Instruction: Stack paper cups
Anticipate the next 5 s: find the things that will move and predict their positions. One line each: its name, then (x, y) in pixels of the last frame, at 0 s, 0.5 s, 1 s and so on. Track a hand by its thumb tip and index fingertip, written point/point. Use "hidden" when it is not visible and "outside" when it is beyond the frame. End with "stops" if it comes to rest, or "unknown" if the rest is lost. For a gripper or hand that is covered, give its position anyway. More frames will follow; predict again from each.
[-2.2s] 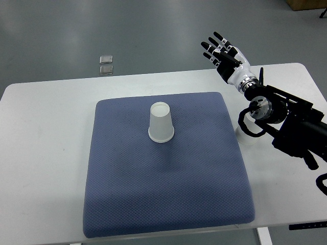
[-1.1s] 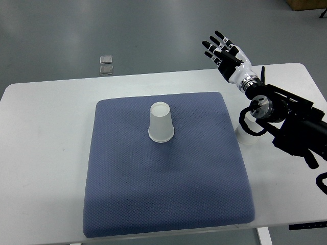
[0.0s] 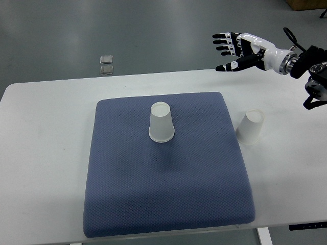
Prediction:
white paper cup: (250, 127) (250, 127) (250, 127) (249, 127) (249, 126) (248, 124) (246, 119) (225, 110) (199, 99) (173, 89) (166, 93)
five-fingered robot hand: (217, 69)/(213, 36) (249, 102)/(229, 74) (259, 117)/(234, 92) (262, 128)/(235, 106) (258, 130)/(235, 113) (252, 129)/(234, 117) (247, 123)/(235, 113) (227, 114)/(213, 106) (201, 103)/(186, 97) (175, 93)/(158, 87) (168, 97)/(151, 91)

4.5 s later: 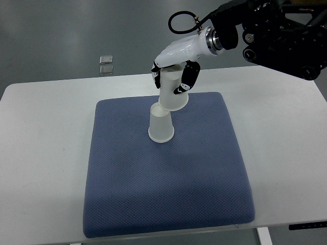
white paper cup: (172, 89) (166, 93) (159, 97) (156, 98) (154, 99) (154, 97) (156, 94) (158, 98) (160, 106) (161, 117) (161, 120)
five-fingered robot hand: (175, 92)/(157, 87) (168, 97)/(151, 91) (161, 102)/(145, 95) (159, 102)/(142, 96) (156, 102)/(140, 96) (156, 101)/(140, 95) (158, 98)/(141, 92) (160, 102)/(144, 95) (164, 107)/(141, 96) (170, 109)/(135, 87) (174, 94)/(151, 65)

